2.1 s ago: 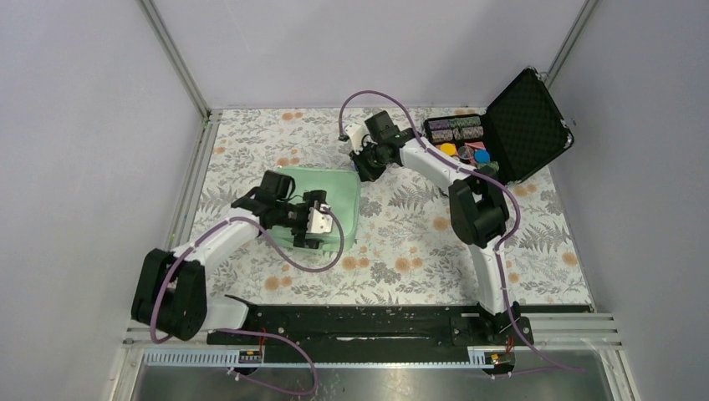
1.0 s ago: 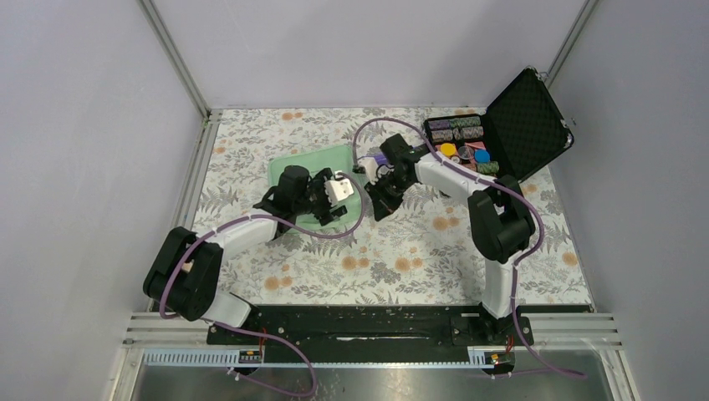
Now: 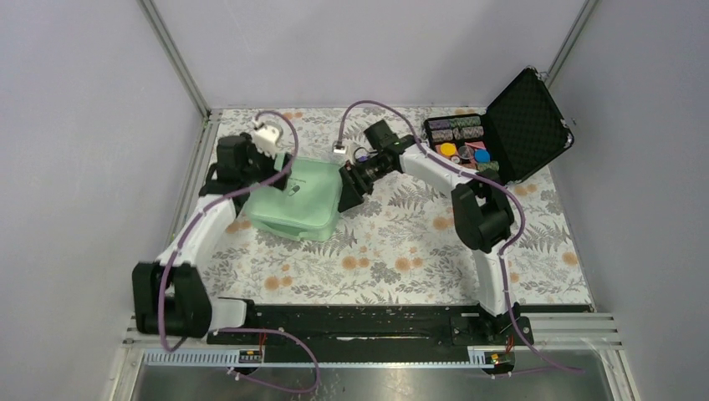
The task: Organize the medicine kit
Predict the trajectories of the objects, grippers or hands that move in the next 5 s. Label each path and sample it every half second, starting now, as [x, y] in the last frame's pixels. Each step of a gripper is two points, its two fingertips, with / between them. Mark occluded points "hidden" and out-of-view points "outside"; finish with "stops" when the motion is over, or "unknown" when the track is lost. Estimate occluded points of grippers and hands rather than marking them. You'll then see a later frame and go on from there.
mint green medicine case: [294, 199] [295, 197] [314, 211] [316, 209] [316, 209] [314, 212] [311, 214] stops
robot's left gripper: [262, 158]/[290, 172] [258, 145]/[284, 143] [301, 160]/[322, 164] [280, 135]/[304, 146] [285, 139]/[308, 157] [296, 152]/[315, 176] [295, 154]/[313, 179] [298, 163]/[314, 187] [300, 163]/[316, 187] [300, 170]/[316, 194] [297, 185]/[309, 214]
robot's right gripper: [339, 210]/[344, 203] [359, 184]/[368, 175] [369, 201]/[373, 189] [378, 207]/[378, 188] [369, 217]/[378, 200] [359, 199]/[366, 186] [360, 202]/[367, 191] [358, 224]/[362, 211] [358, 219]/[364, 208] [355, 207]/[358, 202] [357, 209]/[357, 209]

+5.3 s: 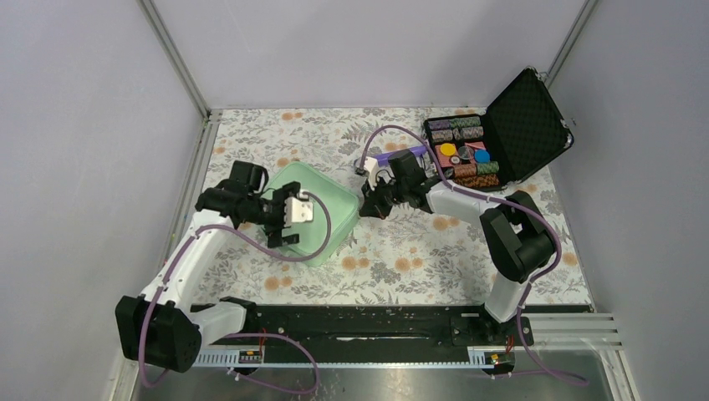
mint green medicine case: [310, 213] [309, 213] [306, 212] [308, 211] [314, 205] [316, 196] [311, 195] [310, 195] [308, 200] [305, 206] [303, 207]
robot's left gripper: [301, 207]/[300, 240] [314, 223]/[305, 255] [317, 225]/[309, 256] [316, 222]/[310, 253] [320, 223]/[313, 254] [334, 210]/[336, 234] [317, 181]/[332, 210] [274, 162]/[298, 160] [266, 194]/[287, 191] [267, 183]/[291, 203] [338, 200]/[344, 229]
robot's right gripper: [360, 214]/[360, 214] [360, 216]/[360, 216] [356, 216]/[356, 215] [354, 211]/[354, 211] [365, 221]/[365, 221] [359, 215]/[359, 215] [354, 216]/[354, 216] [360, 214]/[360, 214] [357, 200]/[357, 200] [346, 192]/[346, 192] [347, 196]/[347, 196]

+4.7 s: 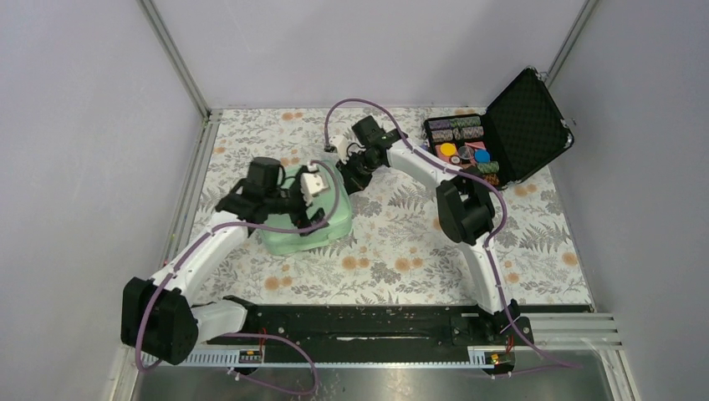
mint green medicine case: [304, 206] [303, 206] [305, 202] [308, 198] [309, 195] [310, 195] [312, 195] [301, 195] [297, 194] [294, 193] [297, 187]
robot's left gripper: [319, 195]/[329, 223] [341, 195]/[345, 225] [341, 198]/[346, 226] [340, 194]/[347, 220] [339, 191]/[348, 216] [296, 160]/[316, 184] [294, 152]/[314, 152] [271, 182]/[291, 183] [308, 174]/[324, 196] [317, 200]/[323, 216] [318, 200]/[320, 204]
robot's right gripper: [346, 193]/[346, 193] [347, 197]/[347, 197] [350, 202]/[350, 202] [360, 217]/[360, 217] [357, 219]/[357, 219] [359, 220]/[359, 220] [362, 216]/[362, 216] [352, 197]/[352, 197] stops

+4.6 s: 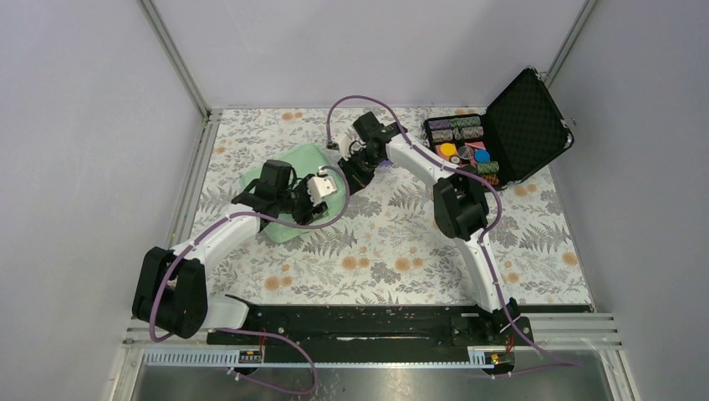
mint green medicine case: [294, 193] [298, 186] [302, 180] [303, 177] [303, 177] [294, 201] [295, 203] [295, 202] [302, 191] [303, 184] [302, 183]
robot's left gripper: [316, 200]/[322, 215] [319, 200]/[320, 203] [322, 197]/[324, 199] [305, 167]/[321, 185] [292, 135]/[310, 134] [271, 180]/[284, 177] [275, 198]/[287, 224] [307, 223]/[302, 248] [311, 211]/[315, 228] [319, 201]/[326, 213] [309, 176]/[327, 200]
robot's right gripper: [349, 194]/[349, 194] [349, 196]/[349, 196] [349, 205]/[349, 205] [346, 204]/[346, 204] [350, 203]/[350, 203] [348, 188]/[348, 188] [339, 179]/[339, 179] [340, 180]/[340, 180] [345, 197]/[345, 197] [342, 202]/[342, 202] [342, 205]/[342, 205]

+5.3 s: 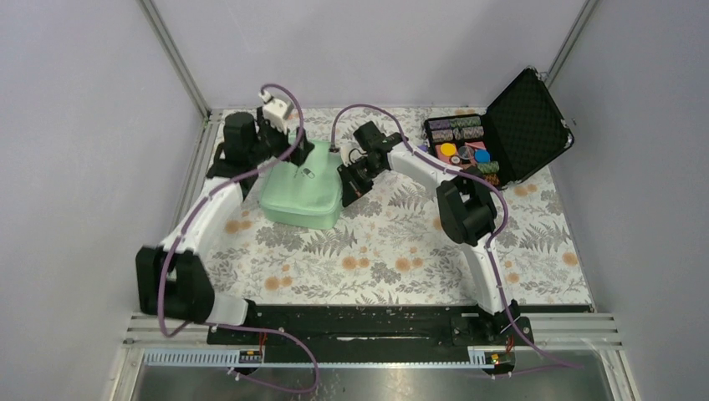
mint green medicine case: [302, 183] [304, 183] [304, 193] [303, 201] [302, 202] [302, 206] [301, 207] [298, 210] [294, 213] stops
robot's left gripper: [288, 132]/[313, 145] [280, 141]/[299, 137] [263, 168]/[273, 164] [263, 141]/[284, 147] [292, 155]/[301, 156] [294, 164]/[294, 164] [287, 164]/[288, 165] [280, 168]/[281, 167] [249, 172]/[265, 173] [305, 157]/[310, 167] [311, 178]/[312, 178]
robot's right gripper: [345, 205]/[345, 205] [349, 199]/[349, 199] [349, 193]/[349, 193] [344, 187]/[344, 187] [343, 188]/[343, 188] [344, 192]/[344, 192] [357, 206]/[357, 206] [357, 211]/[357, 211] [351, 198]/[351, 198] stops

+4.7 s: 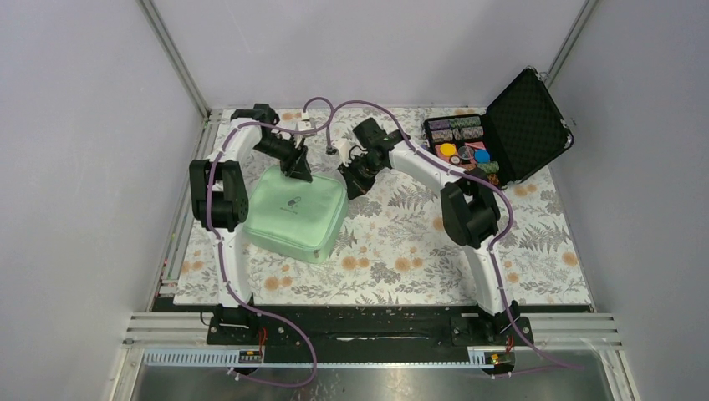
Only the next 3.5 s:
robot's left gripper: [311, 173]/[313, 180] [305, 178]/[305, 179] [280, 176]/[281, 176] [293, 158]/[302, 163] [313, 179]/[313, 179] [280, 171]/[281, 171] [262, 170]/[270, 168] [241, 139]/[267, 138]
robot's right gripper: [350, 198]/[350, 198] [348, 198]/[348, 198] [340, 203]/[340, 203] [347, 203]/[347, 203] [347, 202]/[347, 202] [349, 205]/[349, 205] [351, 213]/[355, 205] [376, 171]/[394, 153]

